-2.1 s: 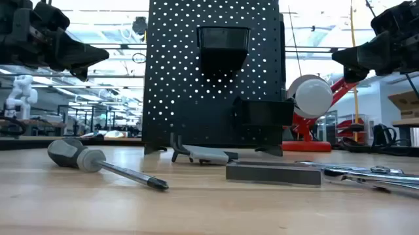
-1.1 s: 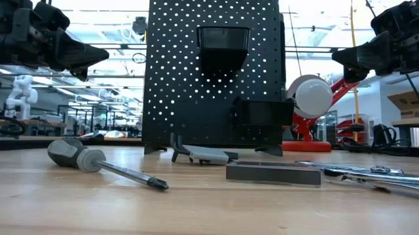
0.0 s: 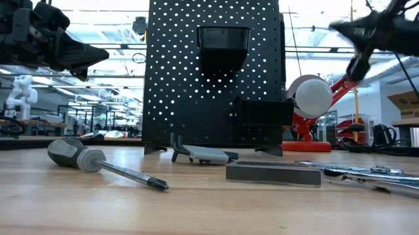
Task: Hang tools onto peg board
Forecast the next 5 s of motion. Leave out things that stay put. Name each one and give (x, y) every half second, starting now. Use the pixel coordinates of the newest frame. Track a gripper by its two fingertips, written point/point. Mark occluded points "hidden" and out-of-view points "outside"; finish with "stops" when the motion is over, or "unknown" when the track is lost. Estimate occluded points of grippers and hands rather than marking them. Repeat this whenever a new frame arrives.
robot's left gripper: (108, 58)/(107, 56) (109, 57)/(107, 56) (110, 53)/(109, 51) (110, 51)/(108, 49) (109, 48)/(108, 46) (111, 51)/(110, 49) (112, 54)/(111, 52) stops
robot's right gripper: (330, 11)/(330, 12) outside outside outside (390, 15)/(368, 43) (361, 129)/(356, 134) (339, 162)/(342, 161) (341, 164)/(341, 163) (346, 156)/(346, 156) (347, 135)/(347, 135) outside/(401, 142)

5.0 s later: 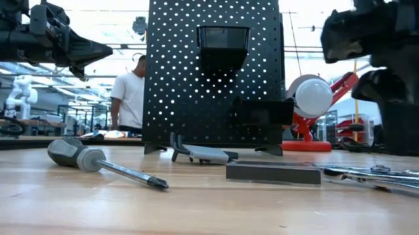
grey and black pegboard hook: (202, 152) (202, 152) (202, 152) (202, 152) (202, 152) (203, 152) (204, 152) (199, 121) (210, 42) (224, 5) hidden
robot's left gripper: (113, 54)/(112, 52) (108, 33)/(107, 30) (111, 33)/(109, 31) (119, 42)/(117, 40) stops
robot's right gripper: outside/(401, 142) (416, 144)/(398, 146) (346, 116)/(331, 123) (222, 81)/(221, 88) (194, 117)/(194, 117) (188, 163)/(193, 157) (187, 163)/(194, 160) (175, 123)/(181, 124) (178, 9)/(183, 19) outside (199, 3)/(211, 9)

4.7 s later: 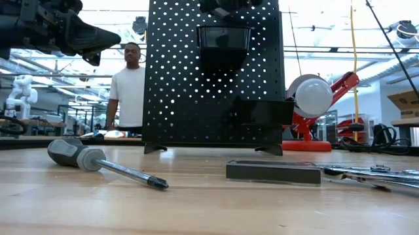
grey and black screwdriver: (98, 163) (98, 163) (98, 163) (98, 163) (98, 163) (98, 163) (98, 163) (97, 159) (98, 160) (100, 161) (90, 163)
robot's left gripper: (121, 41)/(119, 39) (121, 42)/(119, 40) (110, 40)/(107, 37) (88, 88)/(75, 83) (88, 103)/(71, 102) (90, 130)/(72, 131) (90, 129)/(72, 131) (83, 136)/(65, 137) (90, 127)/(71, 128) (95, 115)/(77, 114) (69, 125)/(47, 125)
robot's right gripper: (200, 5)/(208, 9) (199, 1)/(211, 7) outside outside outside outside outside outside outside outside outside

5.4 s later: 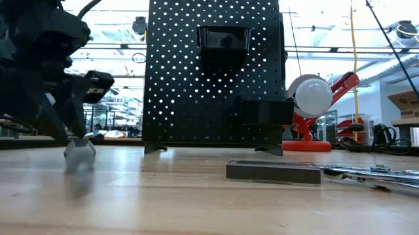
grey and black screwdriver: (80, 163) (56, 166) (63, 165) (111, 155) (139, 102) (167, 49) hidden hidden hidden hidden hidden
robot's left gripper: (81, 135)/(63, 137) (96, 129)/(61, 135) (98, 142)/(62, 154) (103, 152)/(74, 164) (100, 147)/(81, 153) (122, 72)/(111, 64) (136, 29)/(129, 12) outside outside outside outside

